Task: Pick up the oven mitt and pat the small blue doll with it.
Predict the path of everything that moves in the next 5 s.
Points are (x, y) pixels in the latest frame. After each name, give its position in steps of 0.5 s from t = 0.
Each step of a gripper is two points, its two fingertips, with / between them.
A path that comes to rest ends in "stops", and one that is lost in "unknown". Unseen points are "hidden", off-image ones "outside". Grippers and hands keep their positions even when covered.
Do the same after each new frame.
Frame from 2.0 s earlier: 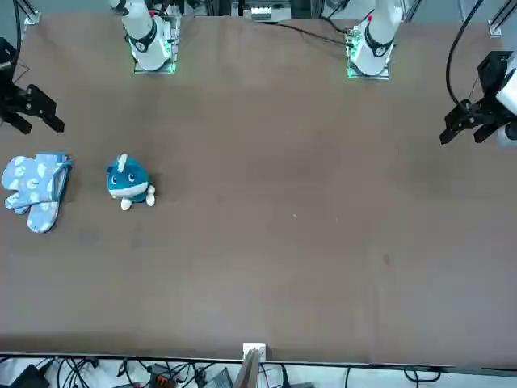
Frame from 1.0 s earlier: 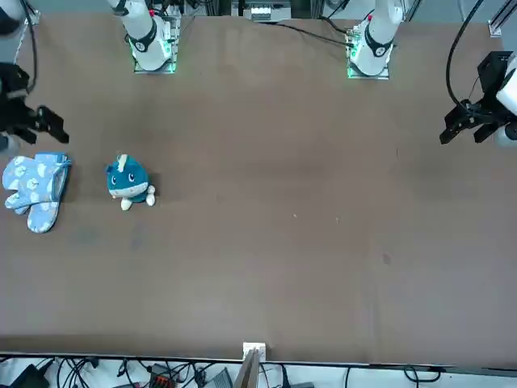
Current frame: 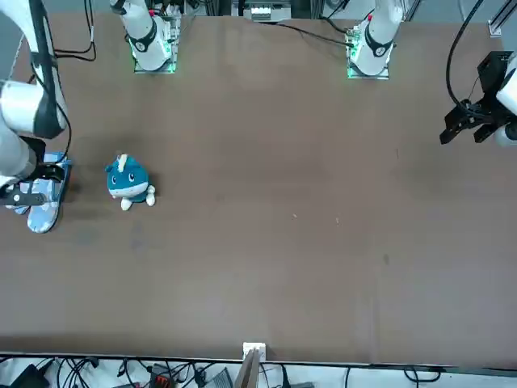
left gripper: (63, 178)/(40, 176) (68, 179)/(48, 177) (71, 183)/(53, 179) (73, 183)/(56, 180) (69, 183)/(55, 180) (66, 182)/(59, 180) (64, 181)/(61, 180) (64, 181)/(61, 181) (59, 181)/(55, 180) (47, 174)/(44, 173) (43, 163)/(39, 162)

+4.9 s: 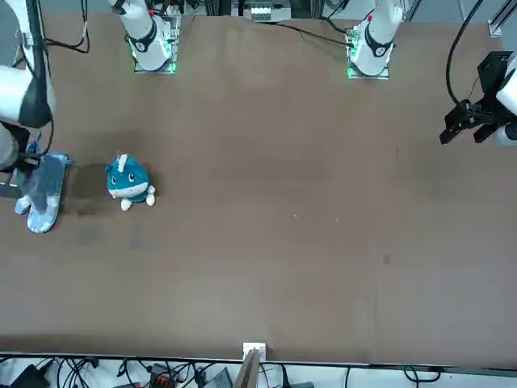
blue patterned oven mitt: (34, 175) (60, 166) (86, 170) (88, 187) (71, 186) (90, 176) (84, 184) (79, 184) (93, 176) (94, 188) (78, 196)
left gripper: (38, 165)/(34, 164) (57, 156)/(53, 156) (76, 161)/(72, 162) (78, 177)/(74, 178) (64, 176)/(60, 177) (79, 172)/(75, 173) (76, 178)/(72, 179) (77, 179)/(73, 180) (92, 177)/(88, 177) (91, 187)/(87, 188) (70, 192)/(66, 192)

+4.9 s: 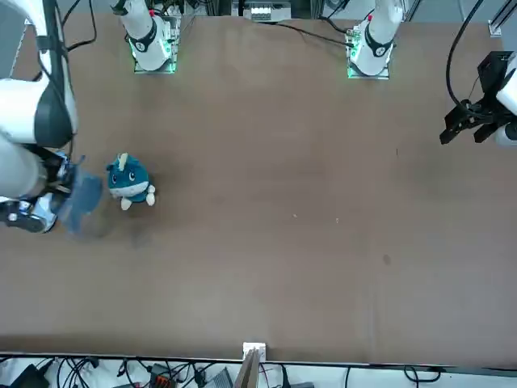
blue patterned oven mitt: (78, 196) hidden hidden hidden hidden (24, 180) (35, 182) stops
left gripper: (70, 192)/(66, 192) outside outside outside (19, 176)/(15, 176) (44, 179)/(40, 179) (63, 183)/(59, 182) (71, 183)/(61, 183) (79, 186)/(62, 185) (82, 189)/(60, 188) (69, 190)/(43, 188)

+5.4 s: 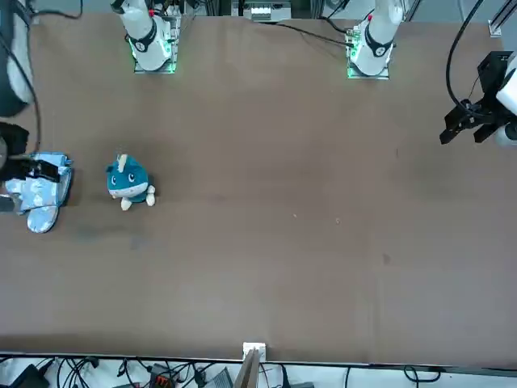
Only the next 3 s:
left gripper: (59, 179)/(29, 177) (47, 168)/(11, 167) (46, 148)/(8, 148) (57, 137)/(21, 137) (62, 136)/(27, 137) (62, 131)/(27, 133) (62, 127)/(27, 129)

